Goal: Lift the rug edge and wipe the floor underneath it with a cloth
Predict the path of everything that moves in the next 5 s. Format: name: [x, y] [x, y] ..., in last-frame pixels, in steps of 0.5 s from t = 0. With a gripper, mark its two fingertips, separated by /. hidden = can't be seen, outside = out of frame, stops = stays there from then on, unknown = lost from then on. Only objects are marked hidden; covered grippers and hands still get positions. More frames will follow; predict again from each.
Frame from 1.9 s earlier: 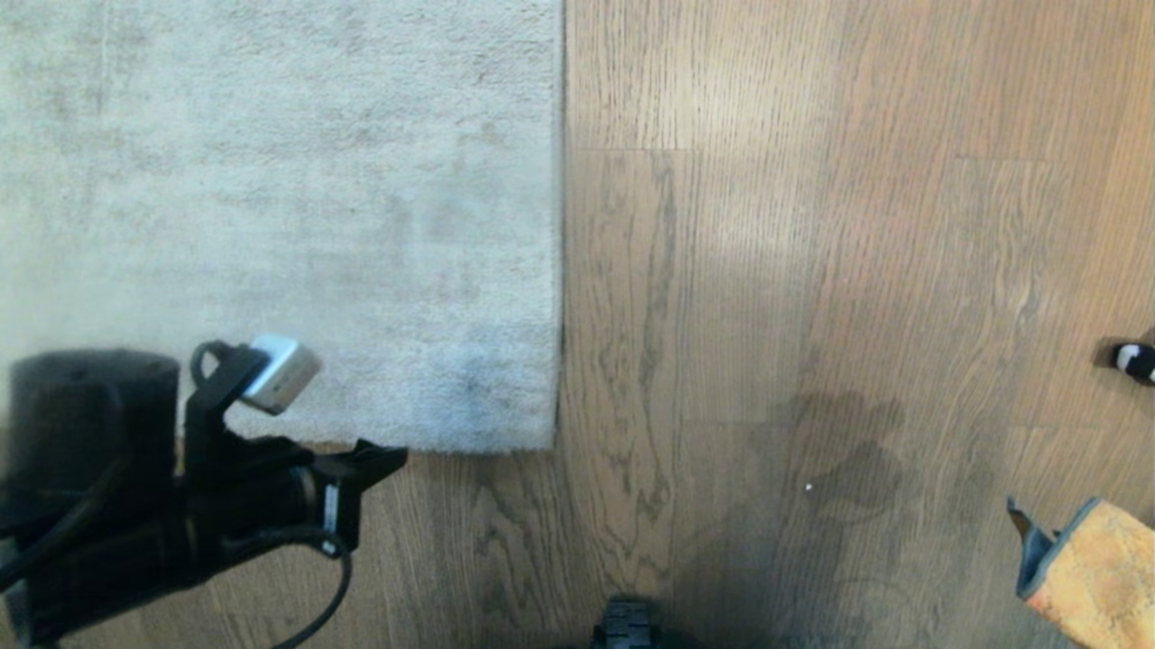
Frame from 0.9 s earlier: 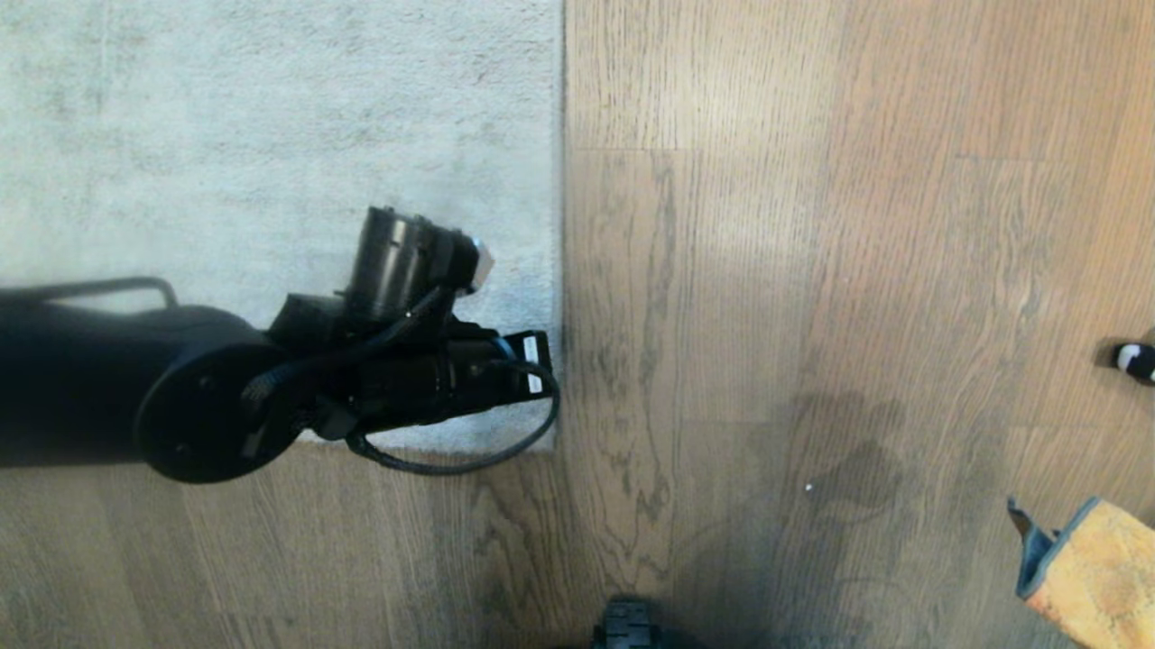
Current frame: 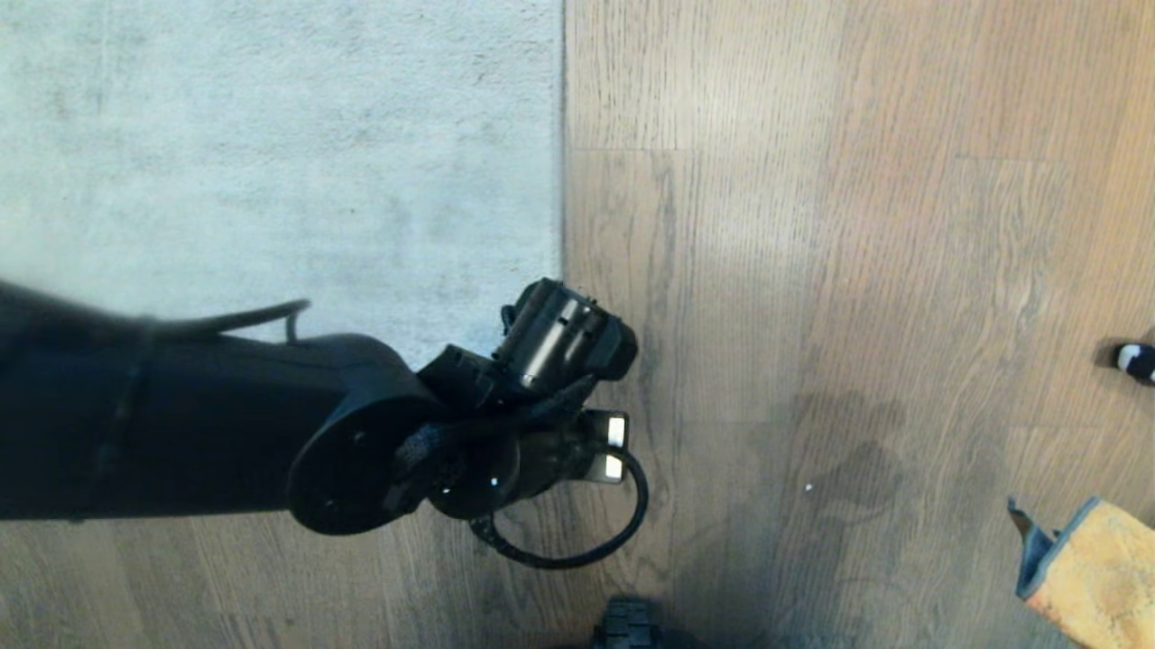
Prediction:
robot's left gripper: [604, 452]/[606, 452] [560, 464]/[614, 473] [525, 453]/[603, 474] [510, 413]/[589, 442] [498, 400]/[575, 437] [502, 390]/[577, 425] [490, 388]/[563, 424] [481, 388]/[552, 426] [468, 386]/[539, 427] [459, 381]/[531, 422] [455, 363]/[527, 402]

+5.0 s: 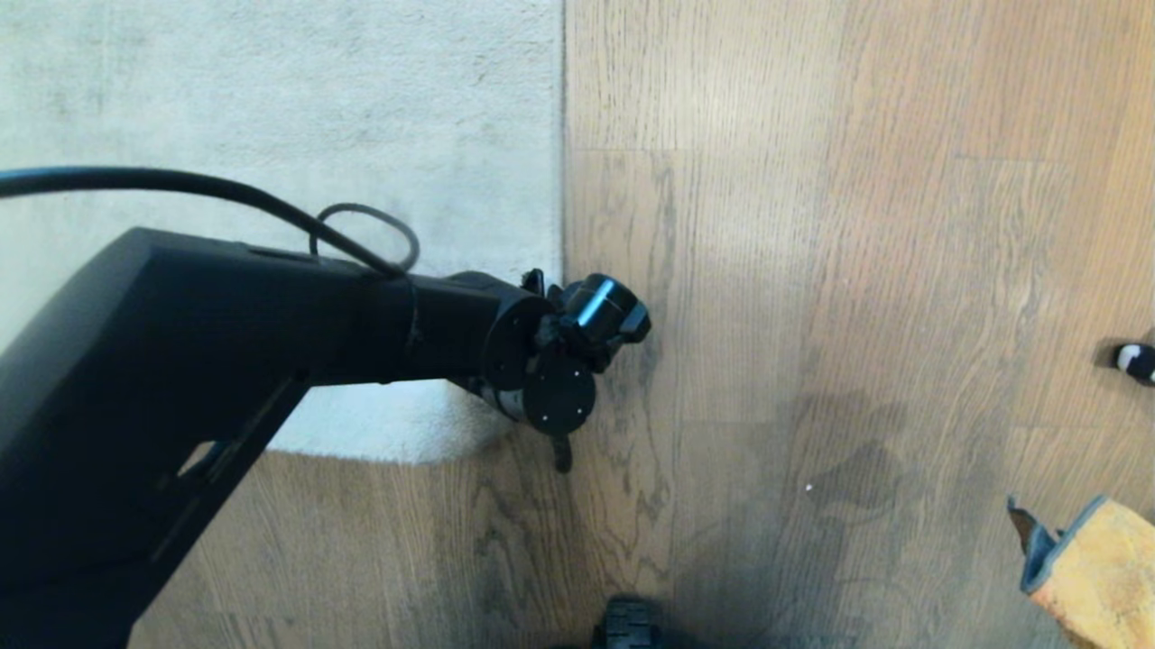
robot's left gripper: [455, 363]/[527, 402] [465, 339]/[538, 375] [462, 326]/[534, 362] [457, 308]/[527, 347] [462, 308]/[532, 348] [494, 323]/[563, 367] [495, 329]/[563, 377] [466, 326]/[532, 385] [478, 332]/[545, 393] [468, 362]/[532, 429] [455, 377]/[519, 448]

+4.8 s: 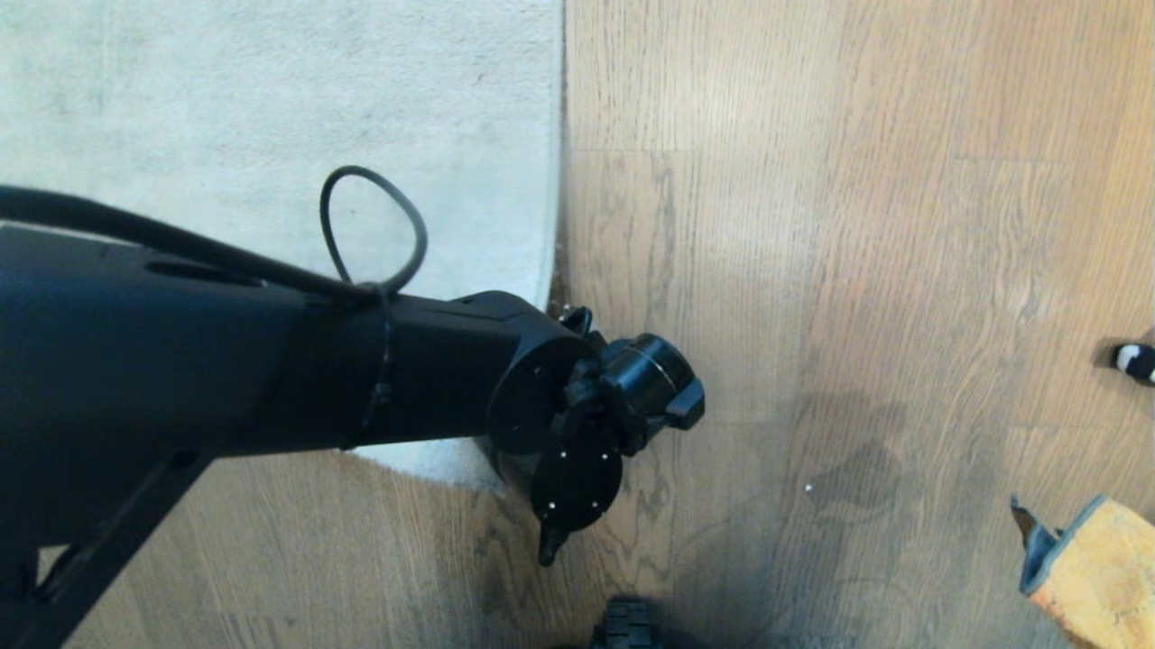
light gray rug: [278, 225] [278, 225] [278, 225] [278, 225] [276, 225] [271, 221] [256, 206] [230, 193] [210, 191] [196, 191] [184, 195]
robot's left gripper: [458, 375]/[520, 446] [459, 384]/[524, 455] [453, 402]/[517, 472] [464, 417]/[499, 454] [474, 422]/[481, 429] [457, 397]/[466, 404] [382, 370]/[393, 377] [236, 349]/[253, 356] [87, 323]/[109, 329] [25, 319]/[50, 325] outside/[16, 331]

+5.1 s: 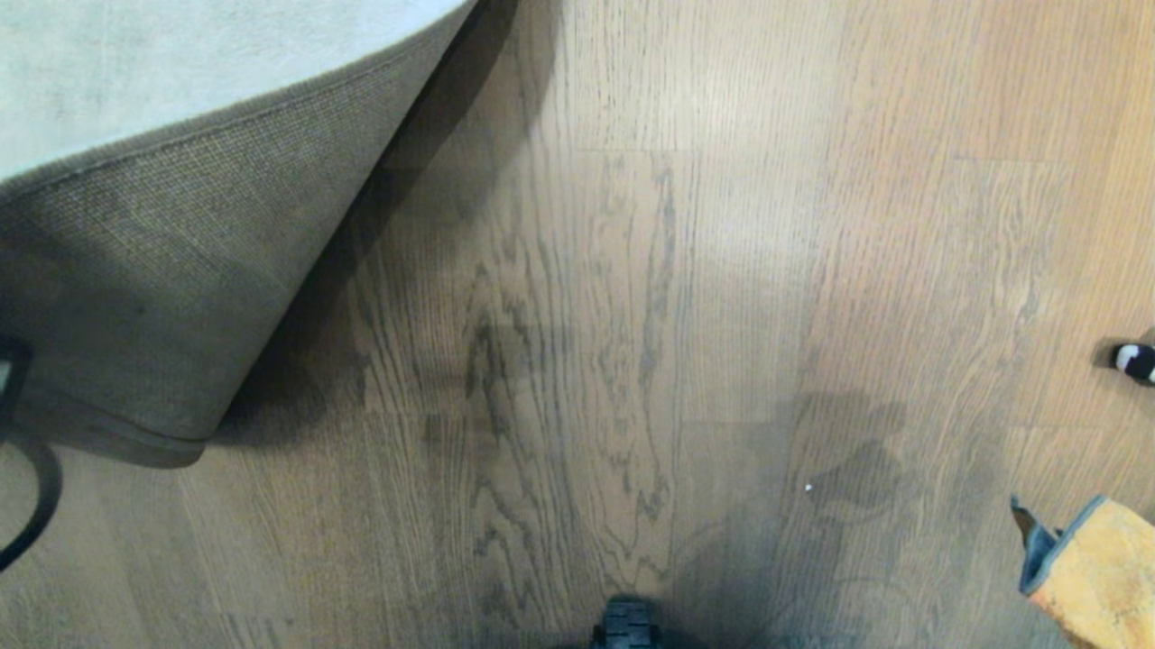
light gray rug: [180, 197] [183, 200] [193, 198] [195, 198] [196, 200] [206, 209] [220, 217] [231, 217] [245, 214] stops
robot's left gripper: outside/[16, 343] [26, 362]/[50, 367] [68, 366]/[91, 370] [85, 373]/[107, 378] [87, 377]/[109, 382] [87, 379]/[109, 384] [86, 380]/[107, 385] [116, 383]/[136, 388] [201, 393]/[219, 397] [226, 393]/[242, 397] [244, 390]/[260, 394]

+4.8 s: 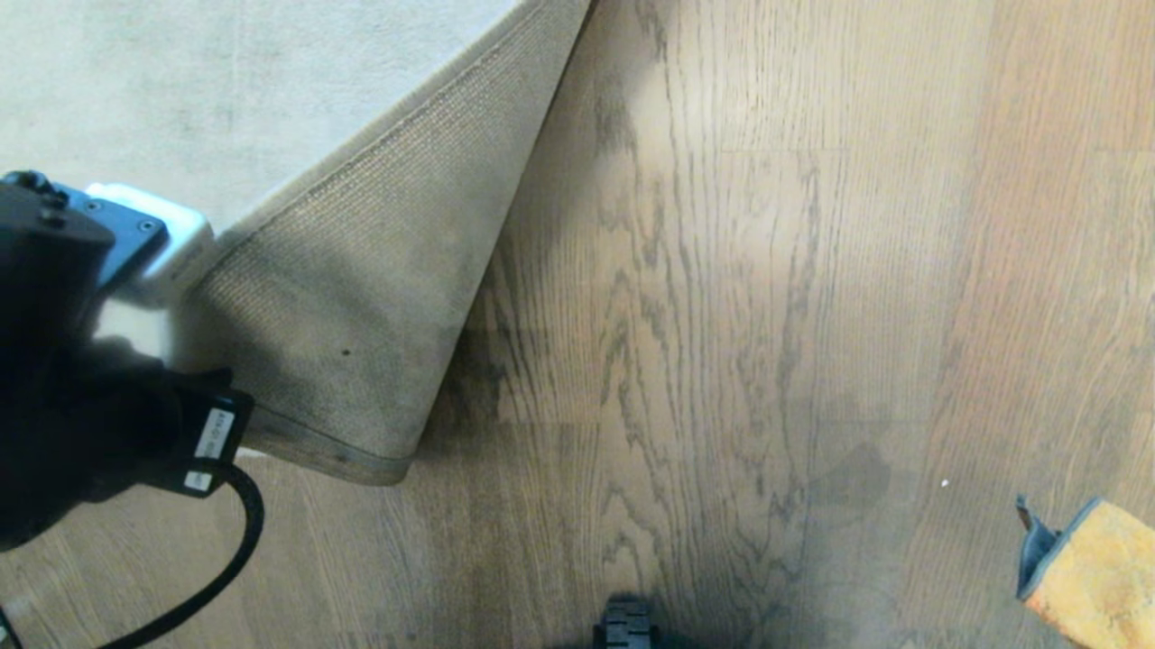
light gray rug: [251, 213] [255, 213] [260, 213] [266, 213] stops
orange cloth: [1099, 579] [1077, 566] [1023, 573] [926, 594] [844, 553] [762, 511] [664, 458] [597, 459] [554, 446] [543, 431] [602, 410]
robot's left gripper: [237, 392]/[253, 396] [255, 392]/[271, 396] [283, 386]/[298, 390] [304, 385]/[318, 389] [328, 383]/[342, 387] [336, 383]/[349, 387] [342, 380]/[355, 384] stops
robot's right gripper: outside outside outside outside [917, 586]/[916, 580] [786, 535]/[787, 530] [683, 482]/[687, 478] [603, 488]/[609, 485] [558, 484]/[564, 481] [546, 462]/[552, 461] [621, 432]/[626, 431]

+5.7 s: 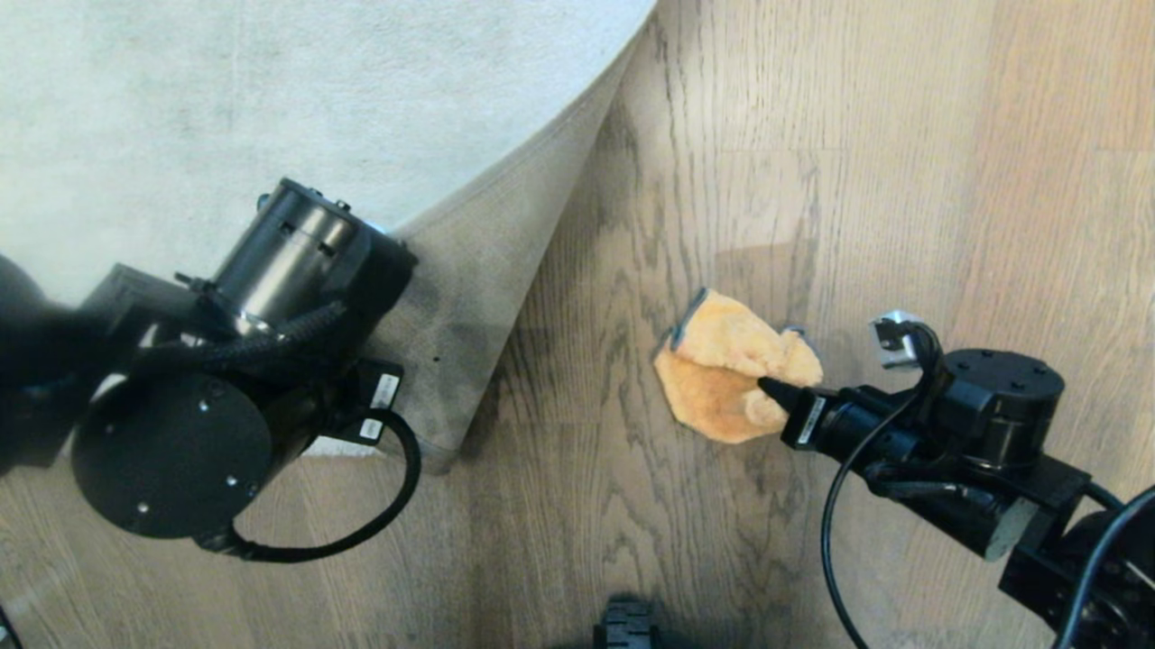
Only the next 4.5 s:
orange cloth: [733, 368] [675, 392] [550, 452] [612, 441] [674, 431] [721, 416] [707, 422] [652, 436] [583, 445] [565, 445]
robot's right gripper: [767, 377]/[772, 378] [680, 422]/[685, 422] [558, 487]/[564, 485] [567, 512]/[573, 511] [689, 460]/[694, 460] [788, 418]/[792, 419] [720, 462]/[725, 462] [642, 462]/[647, 462] [556, 473]/[562, 473] [581, 471]/[586, 470]

